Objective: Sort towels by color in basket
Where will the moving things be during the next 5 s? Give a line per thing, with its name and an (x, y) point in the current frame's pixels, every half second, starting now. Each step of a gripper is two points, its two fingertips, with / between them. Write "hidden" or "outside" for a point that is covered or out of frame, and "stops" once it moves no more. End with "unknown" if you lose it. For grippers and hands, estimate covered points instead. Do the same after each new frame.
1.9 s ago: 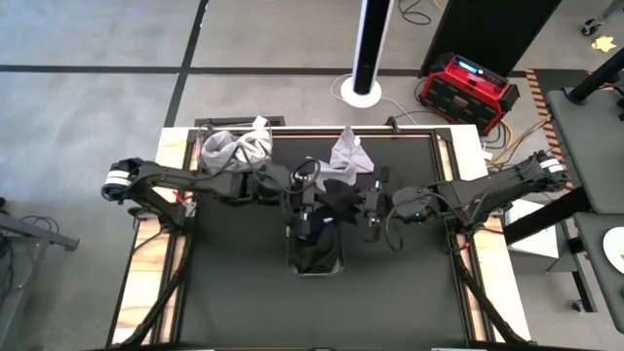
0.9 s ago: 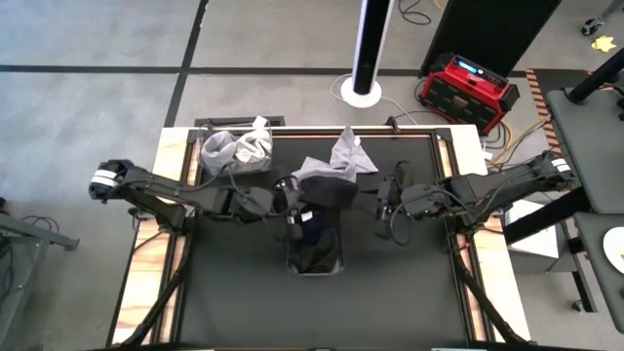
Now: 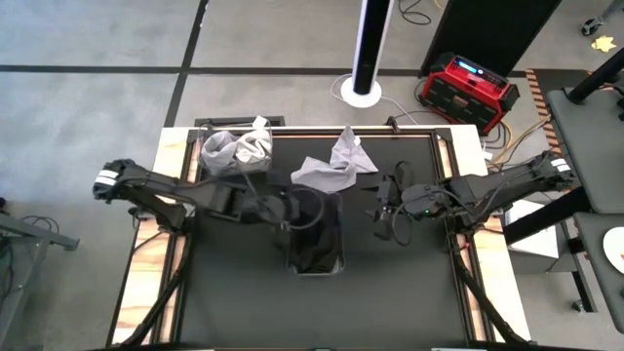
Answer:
left gripper: (311, 204)/(311, 208) (319, 214)/(319, 217) (314, 226)/(315, 229) (307, 234)/(310, 237) (308, 234)/(312, 237) (309, 230)/(315, 234) (311, 216)/(314, 233) (294, 213)/(295, 235) (290, 213)/(291, 235) (290, 217)/(291, 231) (294, 220)/(295, 224)
right gripper: (361, 188)/(362, 211) (359, 195)/(362, 211) (353, 199)/(355, 212) (347, 201)/(349, 209) stops

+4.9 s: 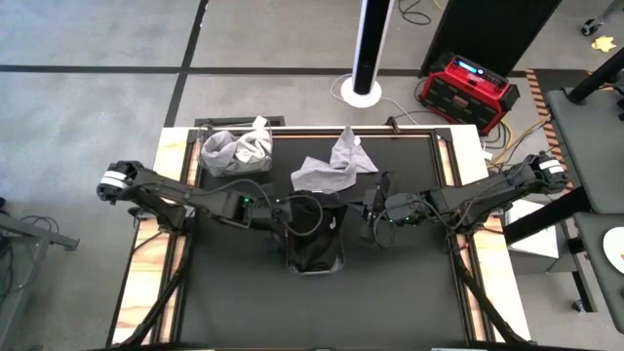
left gripper: (292, 221)/(293, 225) (303, 215)/(304, 219) (308, 219)/(310, 223) (308, 231)/(311, 234) (308, 236)/(311, 239) (307, 237)/(310, 240) (307, 235)/(311, 239) (312, 227)/(314, 232) (316, 221)/(317, 227) (303, 225)/(304, 238) (293, 226)/(296, 243)
right gripper: (346, 202)/(348, 208) (346, 202)/(348, 208) (346, 202)/(348, 208) (346, 202)/(348, 208) (346, 202)/(348, 208) (346, 202)/(348, 208) (346, 202)/(348, 208) (346, 202)/(348, 208) (347, 195)/(348, 201) (354, 160)/(349, 168) (358, 138)/(350, 148)

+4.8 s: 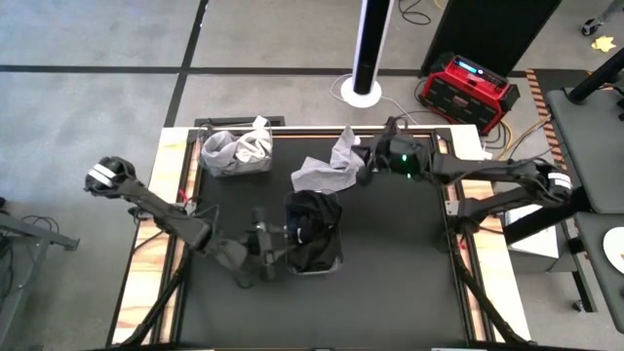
light gray towel: (336, 166) (336, 166) (336, 166) (336, 166) (337, 166) (338, 165) (342, 164) (351, 161) (344, 151) (342, 146) (339, 148)
left gripper: (294, 227)/(296, 245) (291, 225)/(295, 240) (287, 221)/(293, 234) (281, 209)/(288, 222) (275, 199)/(284, 210) (269, 194)/(279, 204) (268, 193)/(279, 203) (274, 197)/(284, 209) (284, 191)/(293, 203) (291, 176)/(298, 192) (300, 167)/(304, 184)
right gripper: (358, 138)/(350, 148) (358, 137)/(351, 147) (359, 137)/(350, 147) (357, 143)/(346, 156) (355, 148)/(343, 163) (351, 153)/(344, 161) (349, 153)/(346, 156) (351, 144)/(349, 147) (353, 125)/(352, 128) (352, 120)/(351, 123) (349, 121)/(348, 125)

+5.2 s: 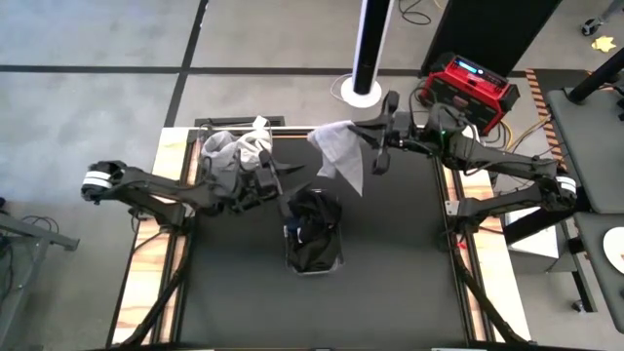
light gray towel: (337, 152) (336, 156) (334, 157) (335, 169) (325, 191) (308, 198) (295, 189) (282, 180) (276, 175) (275, 175) (261, 170)
left gripper: (305, 165)/(311, 182) (326, 168)/(331, 186) (337, 165)/(343, 180) (342, 171)/(347, 177) (324, 185)/(326, 188) (300, 186)/(302, 189) (287, 175)/(290, 177) (274, 163)/(277, 166) (267, 156)/(270, 159) (266, 155)/(269, 158) (250, 145)/(253, 147)
right gripper: (348, 124)/(347, 128) (345, 128)/(344, 132) (343, 128)/(342, 132) (344, 130)/(341, 135) (348, 137)/(343, 149) (349, 141)/(344, 158) (347, 142)/(343, 159) stops

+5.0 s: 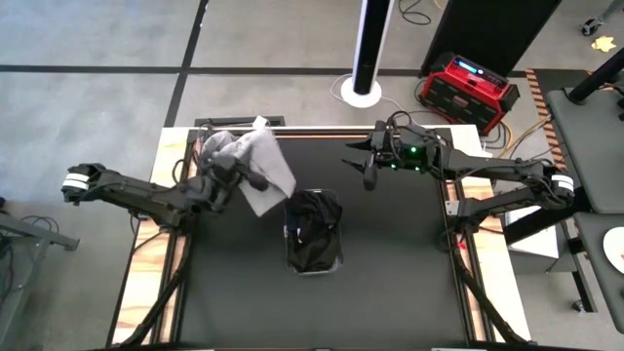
light gray towel: (261, 170) (232, 138) (237, 130) (243, 122) (240, 123) (237, 128) (238, 141) (237, 147) stops
left gripper: (250, 145)/(253, 147) (232, 125)/(236, 126) (233, 113)/(237, 115) (234, 102)/(238, 104) (232, 107)/(236, 109) (236, 117)/(240, 119) (246, 134)/(250, 137) (245, 145)/(249, 147) (238, 145)/(245, 151) (231, 144)/(245, 154) (236, 146)/(246, 154)

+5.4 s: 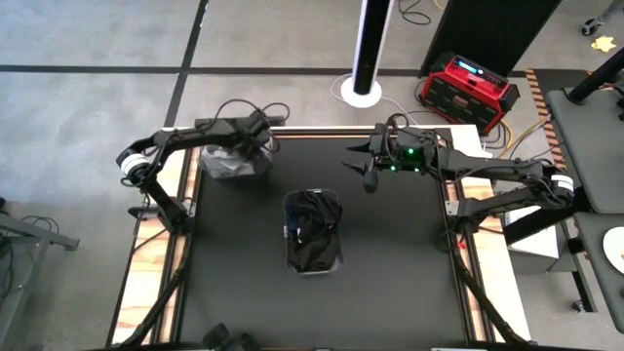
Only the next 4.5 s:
left gripper: (240, 147)/(248, 153) (241, 142)/(248, 147) (242, 137)/(248, 141) (240, 137)/(245, 141) (232, 149)/(237, 152) (230, 157)/(235, 159) (231, 157)/(236, 160) (235, 151)/(239, 154) (247, 151)/(251, 155) (271, 162)/(274, 166)
right gripper: (345, 148)/(342, 162) (345, 148)/(342, 163) (345, 148)/(342, 163) (346, 149)/(342, 164) (346, 150)/(342, 165) (346, 150)/(342, 166) (346, 150)/(342, 166) (346, 150)/(343, 166) (346, 154)/(345, 171) (346, 165)/(349, 183)

